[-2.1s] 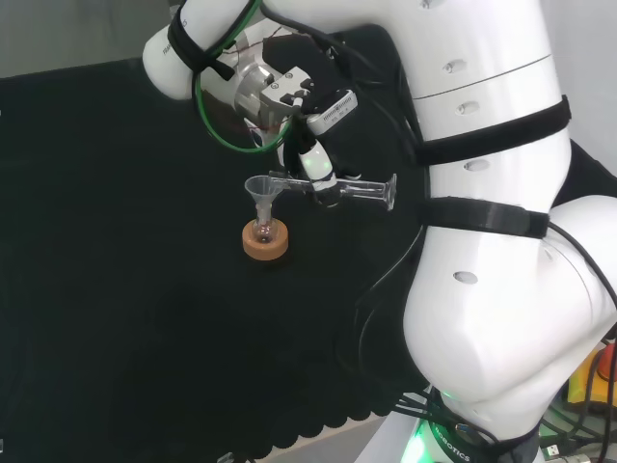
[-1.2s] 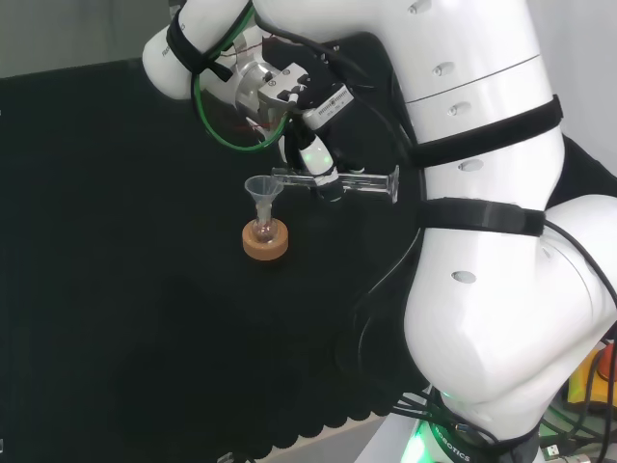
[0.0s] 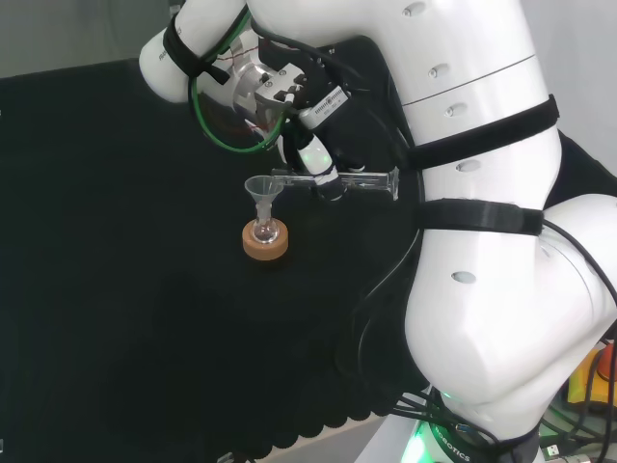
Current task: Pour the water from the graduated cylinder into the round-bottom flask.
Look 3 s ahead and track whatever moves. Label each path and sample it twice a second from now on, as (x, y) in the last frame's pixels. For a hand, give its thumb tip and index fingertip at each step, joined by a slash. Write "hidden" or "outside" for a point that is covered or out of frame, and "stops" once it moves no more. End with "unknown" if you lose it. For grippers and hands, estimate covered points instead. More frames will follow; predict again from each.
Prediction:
clear glass graduated cylinder: (334, 180) (333, 179) (329, 180) (324, 181) (323, 181) (322, 171) (319, 159)
white and black robot hand: (335, 197)/(308, 180) (334, 196)/(308, 179) (330, 197)/(304, 180) (324, 198)/(299, 180) (322, 198)/(298, 180) (321, 187)/(298, 169) (316, 175)/(297, 154)

